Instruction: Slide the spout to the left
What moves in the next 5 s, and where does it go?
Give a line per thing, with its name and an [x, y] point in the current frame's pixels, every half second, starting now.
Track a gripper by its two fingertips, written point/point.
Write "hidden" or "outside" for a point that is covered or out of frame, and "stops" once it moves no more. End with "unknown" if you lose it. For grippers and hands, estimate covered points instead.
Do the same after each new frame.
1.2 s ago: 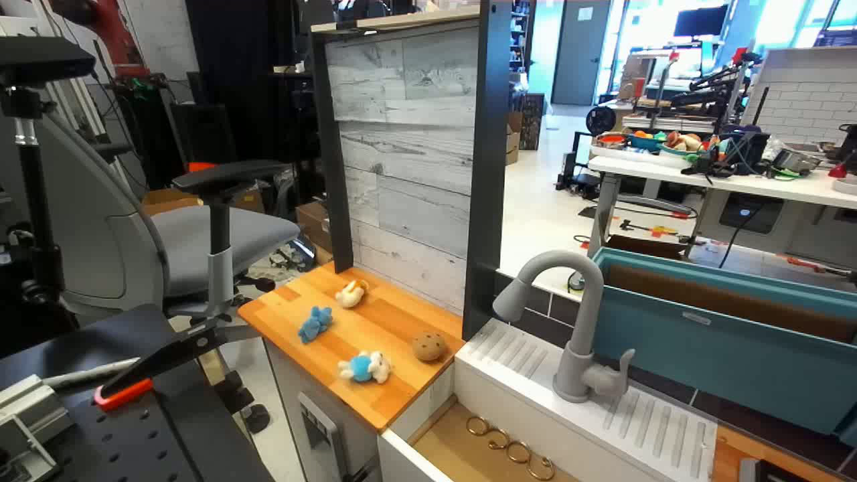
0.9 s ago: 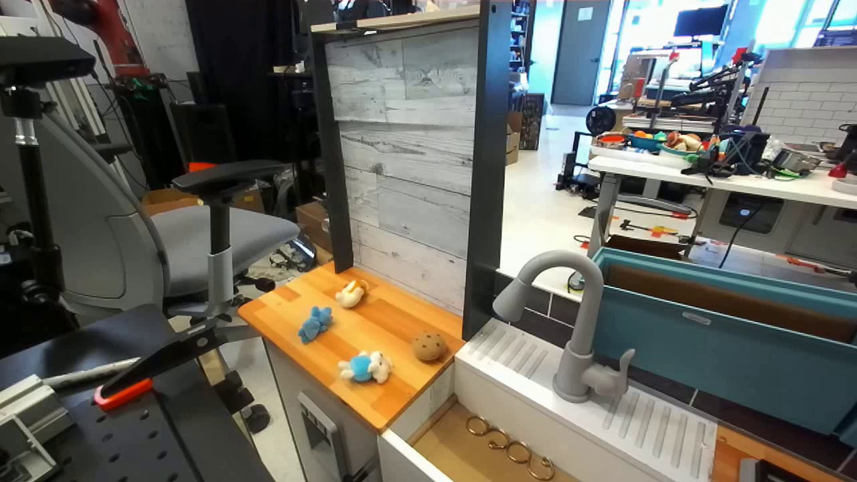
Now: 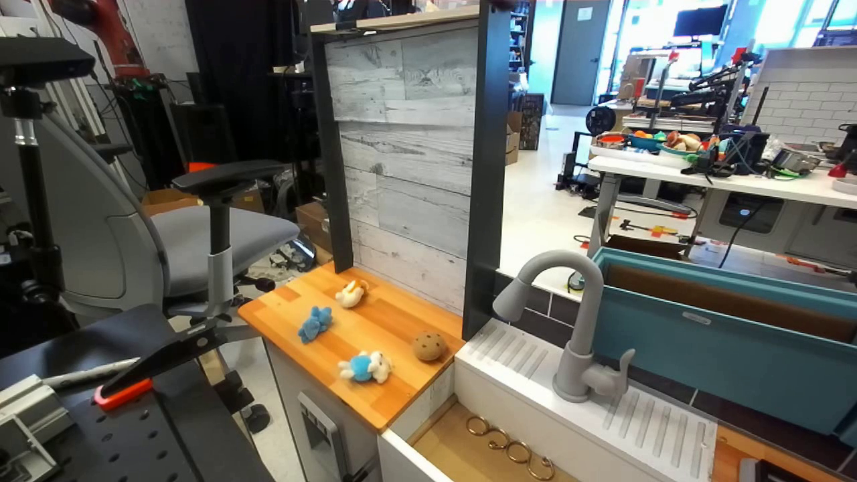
gripper: outside [600, 192]/[462, 199] [553, 284]/[468, 265] [557, 301]/[485, 279] [541, 350]/[478, 322] [506, 348]/[454, 324] [502, 324]/[452, 306] [510, 317]/[458, 303] [516, 300]/[465, 292] [514, 304]/[463, 296] [465, 343]/[412, 328]

